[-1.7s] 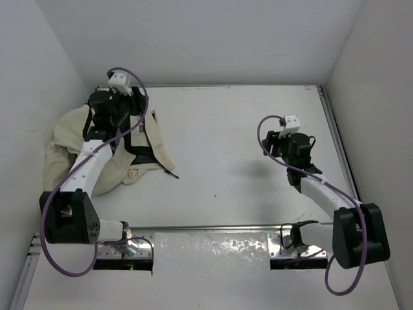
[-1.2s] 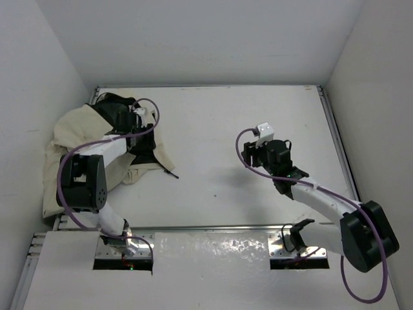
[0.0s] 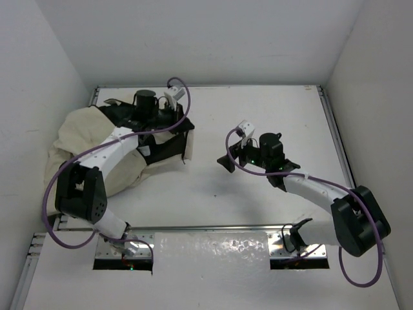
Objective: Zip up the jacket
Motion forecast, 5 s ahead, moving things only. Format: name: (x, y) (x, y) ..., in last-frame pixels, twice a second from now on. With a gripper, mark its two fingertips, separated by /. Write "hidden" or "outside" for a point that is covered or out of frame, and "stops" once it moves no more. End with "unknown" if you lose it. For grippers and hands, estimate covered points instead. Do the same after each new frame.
robot's left gripper: (194, 126)/(195, 127) (201, 131)/(202, 132) (199, 134)/(201, 135) (193, 144)/(199, 149) (195, 150)/(197, 153) (195, 150)/(201, 154) (200, 149)/(202, 151) (197, 146)/(198, 146) (194, 146)/(196, 146) (188, 145)/(193, 149) (190, 154)/(193, 156)
robot's right gripper: (218, 159)/(229, 148) (201, 161)/(209, 149) (193, 153)/(194, 153) (195, 156)/(195, 155) (194, 157)/(194, 157) (195, 161)/(195, 160) (195, 162)/(195, 161) (195, 168)/(202, 155) (191, 164)/(191, 163) stops

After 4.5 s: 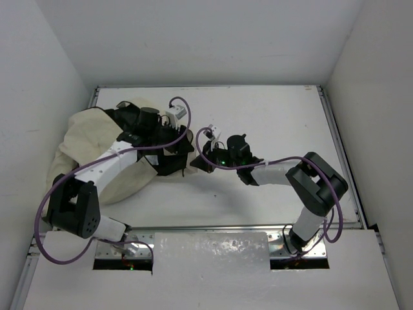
beige jacket with black lining: (115, 150) (115, 150) (115, 150) (115, 150) (115, 150) (117, 151) (120, 148) (129, 138) (167, 115) (172, 113) (173, 114)
robot's left gripper: (188, 145)/(194, 149) (190, 153)/(193, 156) (190, 151)/(192, 151) (194, 148)/(195, 149) (185, 142)/(194, 147) (151, 131)/(171, 139) (90, 155)/(116, 152) (123, 148)/(124, 148) (173, 108)/(175, 111) (140, 122)/(152, 129) (164, 136)/(179, 145)
robot's right gripper: (190, 163)/(190, 163) (190, 163)/(190, 163) (190, 163)/(197, 154) (190, 160)/(191, 159) (190, 158)/(190, 158) (197, 156)/(197, 156) (197, 163)/(197, 163) (198, 164)/(198, 163) (206, 161)/(206, 161) (208, 163)/(208, 163) (210, 165)/(210, 165)

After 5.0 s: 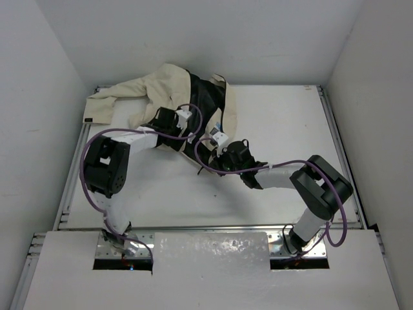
beige jacket with black lining: (173, 114) (173, 114) (173, 114) (174, 114) (175, 119) (176, 121) (177, 124) stops
robot's left gripper: (164, 135)/(179, 145) (172, 139)/(187, 147) (177, 139)/(193, 148) (183, 143)/(186, 144) (185, 136)/(187, 137) (181, 150)/(184, 152) (176, 161)/(179, 163) (168, 167)/(175, 176) (172, 161)/(184, 173) (174, 156)/(188, 168) (184, 160)/(185, 161)
robot's right gripper: (210, 165)/(210, 165) (210, 165)/(210, 165) (210, 165)/(210, 165) (210, 166)/(210, 165) (210, 168)/(210, 168) (212, 169)/(213, 169) stops

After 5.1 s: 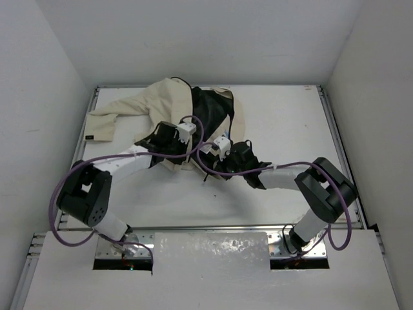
beige jacket with black lining: (177, 126) (177, 129) (177, 130) (176, 130) (179, 136) (183, 145) (182, 147) stops
robot's left gripper: (185, 158)/(186, 159) (186, 149)/(188, 150) (187, 150)/(188, 151) (174, 142)/(176, 144) (194, 153)/(195, 154) (200, 173)/(201, 174) (198, 181)/(199, 183) (199, 186)/(199, 188) stops
robot's right gripper: (214, 170)/(215, 170) (213, 163)/(213, 163) (217, 165)/(217, 165) (217, 164)/(217, 164) (218, 165)/(218, 164) (222, 180)/(222, 179) (216, 186)/(216, 186) (213, 190)/(213, 189) stops

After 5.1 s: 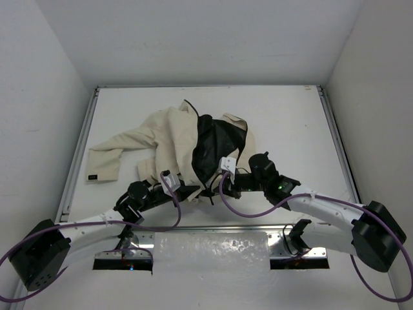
robot's left gripper: (199, 185)/(200, 187) (199, 185)/(200, 187) (200, 186)/(201, 188) (201, 188)/(202, 190) (201, 192)/(202, 194) (202, 194)/(203, 196) (204, 193)/(204, 195) (204, 193)/(204, 195) (204, 184)/(205, 185) (206, 184)/(207, 185) (214, 172)/(215, 173)
robot's right gripper: (213, 190)/(213, 190) (213, 190)/(213, 189) (212, 190)/(212, 190) (212, 190)/(212, 190) (212, 191)/(212, 191) (211, 190)/(211, 190) (208, 183)/(208, 183) (206, 182)/(206, 182) (209, 180)/(210, 179) (214, 181)/(214, 180) (217, 168)/(218, 168)

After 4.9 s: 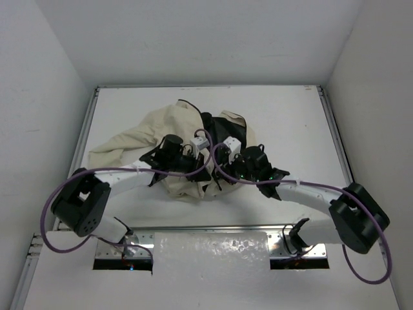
robot's left gripper: (210, 177)/(211, 178) (219, 160)/(220, 161) (217, 160)/(218, 161) (210, 162)/(212, 164) (209, 165)/(210, 166) (213, 163)/(214, 163) (213, 166)/(214, 166) (214, 165)/(215, 166) (215, 166)/(216, 166) (218, 169)/(218, 170) (219, 169)/(219, 170)
robot's right gripper: (217, 172)/(217, 172) (217, 156)/(217, 156) (218, 154)/(218, 154) (216, 157)/(224, 152) (218, 162)/(222, 159) (215, 176)/(220, 174) (217, 171)/(221, 170) (215, 171)/(220, 170) (212, 172)/(219, 169) (221, 165)/(232, 161) (228, 171)/(240, 167)

